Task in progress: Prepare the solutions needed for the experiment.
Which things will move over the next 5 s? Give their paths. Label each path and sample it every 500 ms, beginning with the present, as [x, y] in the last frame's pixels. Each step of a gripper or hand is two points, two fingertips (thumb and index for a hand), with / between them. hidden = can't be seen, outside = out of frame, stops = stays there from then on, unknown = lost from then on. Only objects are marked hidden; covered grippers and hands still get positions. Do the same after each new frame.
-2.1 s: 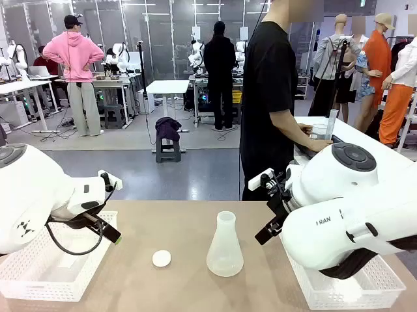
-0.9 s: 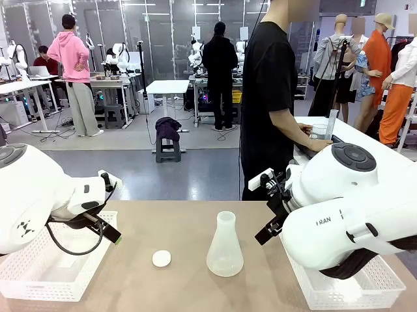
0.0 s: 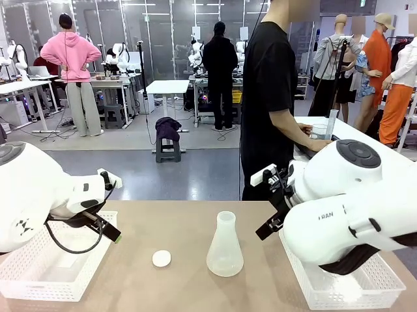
clear graduated cylinder: [330, 130] [330, 130] [330, 130] [330, 130] [322, 129] [277, 124] [224, 129] [183, 135] [172, 147] [175, 161] [173, 168]
clear plastic beaker: [319, 135] [319, 135] [319, 135] [319, 135] [318, 134] [306, 133] [267, 140] [228, 146] [220, 159] [227, 175] [228, 181]
hand on the left: [330, 141]/[333, 144] [330, 141]/[333, 144] [330, 141]/[332, 144] [330, 141]/[332, 144] [321, 139]/[324, 143] [278, 133]/[280, 139] [227, 137]/[228, 145] [187, 143]/[185, 152] [179, 155]/[175, 167] [183, 170]/[178, 184] [181, 178]/[175, 192]
hand on the right: [310, 129]/[313, 127] [310, 129]/[313, 127] [310, 129]/[313, 127] [310, 129]/[313, 127] [308, 127]/[312, 126] [296, 122]/[302, 124] [263, 125]/[272, 128] [229, 131]/[238, 134] [223, 141]/[232, 144] [231, 154]/[240, 158] [232, 159]/[240, 164]
robot's left gripper: [118, 241]/[96, 227] [118, 205]/[95, 205] [86, 156]/[80, 179] [86, 158]/[92, 190] [88, 161]/[92, 193] [87, 164]/[90, 196] stops
robot's right gripper: [283, 220]/[260, 236] [287, 199]/[264, 204] [299, 197]/[293, 186] [303, 204]/[308, 179] [304, 201]/[308, 172] [306, 203]/[309, 176] [311, 171]/[309, 172] [300, 165]/[307, 183] [311, 172]/[321, 191] [309, 173]/[320, 192] [303, 196]/[318, 213]

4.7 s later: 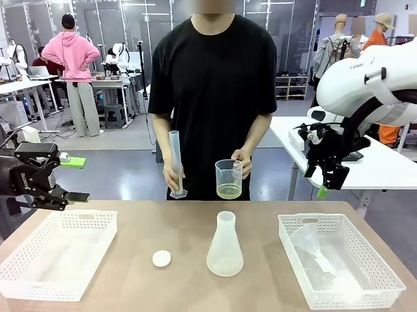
translucent plastic funnel: [311, 245] [311, 245] [311, 245] [311, 245] [311, 245] [311, 245] [312, 247] [312, 246] [308, 222] [319, 172] [320, 164]
clear graduated cylinder: [176, 164] [171, 170] [168, 174] [167, 176] [167, 177] [167, 176] [167, 175] [172, 176] stops
clear plastic beaker: [229, 179] [227, 183] [228, 184] [231, 181] [231, 181] [229, 182] [227, 184] [226, 185] [229, 189] [229, 188] [231, 185]
hand on the left: [184, 174]/[178, 189] [179, 181]/[173, 195] [176, 186]/[170, 199] [175, 187]/[170, 200] [176, 184]/[172, 200] [176, 181]/[171, 199] [177, 181]/[172, 198] [180, 182]/[175, 199] stops
hand on the right: [233, 158]/[242, 162] [230, 160]/[239, 166] [230, 161]/[239, 167] [232, 160]/[242, 164] [231, 159]/[240, 163] [229, 158]/[238, 163] [231, 160]/[239, 166] [233, 161]/[239, 167] [233, 164]/[238, 170] [233, 164]/[238, 170] [237, 162]/[242, 167]
robot's right gripper: [307, 181]/[319, 200] [303, 205]/[319, 222] [301, 220]/[318, 236] [303, 224]/[321, 236] [301, 230]/[320, 239] [307, 237]/[320, 242] [313, 240]/[316, 241] [314, 239]/[315, 240] [310, 215]/[311, 215] [324, 170]/[324, 171] [328, 159]/[328, 161]

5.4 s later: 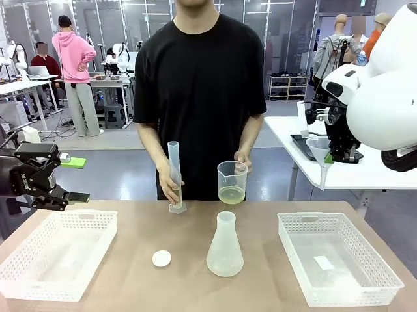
translucent plastic funnel: [321, 157] [287, 142] [253, 126] [228, 132] [222, 149] [223, 177] [222, 186] [221, 196] [221, 202] [222, 208] [224, 213]
robot's right gripper: [328, 160]/[328, 161] [319, 154]/[319, 156] [258, 131]/[258, 132] [238, 138]/[238, 140] [233, 155]/[234, 157] [234, 182]/[235, 183] [232, 191]/[232, 193] [230, 199]/[231, 200] [228, 208]/[228, 209] [227, 204]/[232, 217] [228, 204]/[233, 218]

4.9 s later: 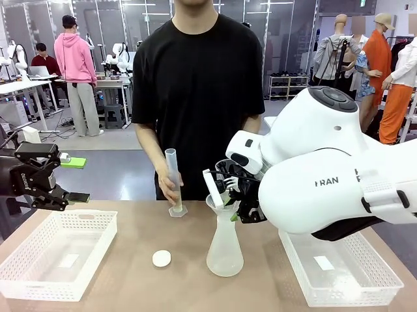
clear graduated cylinder: [175, 183] [175, 182] [176, 182] [177, 182] [176, 182] [177, 180] [176, 178] [174, 176] [173, 174] stops
clear plastic beaker: [229, 180] [230, 179] [230, 178] [231, 179] [240, 175] [257, 171] [260, 172] [261, 173] [261, 175] [260, 174] [257, 175]
hand on the left: [182, 184]/[178, 198] [183, 181]/[179, 198] [183, 179]/[180, 197] [184, 178]/[180, 197] [182, 177]/[178, 195] [180, 174]/[176, 192] [181, 172]/[175, 189] [183, 170]/[174, 187] [184, 169]/[173, 186] stops
hand on the right: [237, 158]/[245, 164] [237, 158]/[245, 163] [238, 157]/[246, 162] [238, 157]/[246, 162] [247, 151]/[254, 157] [258, 143]/[266, 149] [255, 144]/[263, 149] [248, 148]/[257, 151] [243, 151]/[252, 153] [240, 151]/[249, 153] [233, 153]/[241, 154]
robot's right gripper: [228, 204]/[233, 218] [228, 204]/[233, 218] [228, 202]/[233, 217] [243, 170]/[248, 186] [348, 196]/[356, 213] [364, 206]/[371, 223] [355, 232]/[360, 247] [325, 249]/[328, 251] [325, 225]/[325, 210] [315, 199]/[316, 182] [315, 198]/[317, 182]

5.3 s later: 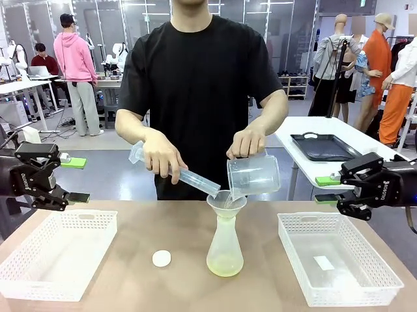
clear graduated cylinder: [175, 172] [174, 173] [174, 171] [169, 173] [171, 173] [183, 174] [230, 161] [295, 194] [300, 204] [304, 211] [304, 211]
clear plastic beaker: [254, 176] [255, 172] [250, 164] [234, 171] [243, 173] [260, 177] [299, 176] [334, 211] [333, 224] [332, 232] [331, 233]
hand on the left: [187, 168]/[175, 183] [185, 168]/[175, 184] [176, 162]/[176, 180] [175, 170]/[172, 183] [176, 169]/[174, 183] [186, 170]/[188, 185] [231, 160]/[235, 172] [298, 185]/[299, 201] [303, 203]/[302, 217] [274, 205]/[272, 216] [195, 185]/[192, 190]
hand on the right: [229, 154]/[236, 155] [237, 146]/[245, 148] [251, 137]/[260, 143] [240, 149]/[248, 155] [239, 150]/[248, 155] [249, 155]/[258, 158] [284, 155]/[295, 157] [326, 186]/[337, 186] [329, 198]/[341, 199] [308, 202]/[319, 204] [251, 194]/[257, 196]
robot's right gripper: [316, 198]/[317, 182] [319, 207]/[323, 172] [321, 209]/[325, 170] [321, 209]/[325, 170] [321, 209]/[324, 170] [309, 181]/[303, 148] [278, 163]/[257, 143] [256, 181]/[229, 169] [256, 197]/[228, 187] [258, 198]/[229, 189] [257, 203]/[229, 195]

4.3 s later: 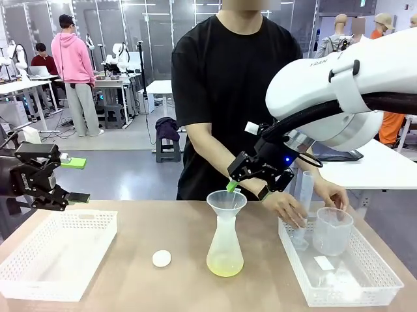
translucent plastic funnel: [226, 211] [226, 211] [226, 211] [226, 211] [227, 210] [228, 210] [227, 210] [226, 209] [222, 209] [218, 208] [221, 203]
hand on the left: [306, 214]/[304, 226] [226, 193]/[224, 200] [166, 192]/[161, 199] [146, 197]/[140, 207] [148, 199]/[143, 208] [152, 200]/[147, 209] [159, 201]/[154, 209] stops
hand on the right: [331, 205]/[344, 207] [274, 197]/[282, 199] [245, 193]/[250, 196] [238, 189]/[244, 195] [237, 188]/[242, 194] [238, 189]/[244, 195] [249, 195]/[256, 200] [252, 196]/[258, 201] [251, 196]/[257, 201] [249, 196]/[255, 200] [248, 195]/[253, 200]
robot's right gripper: [258, 199]/[230, 190] [258, 202]/[229, 193] [256, 200]/[228, 192] [249, 202]/[225, 198] [246, 202]/[232, 200] [248, 203]/[246, 203] [240, 201]/[238, 201] [244, 202]/[241, 201] [238, 199]/[237, 199] [233, 199]/[232, 198] [252, 188]/[251, 188]

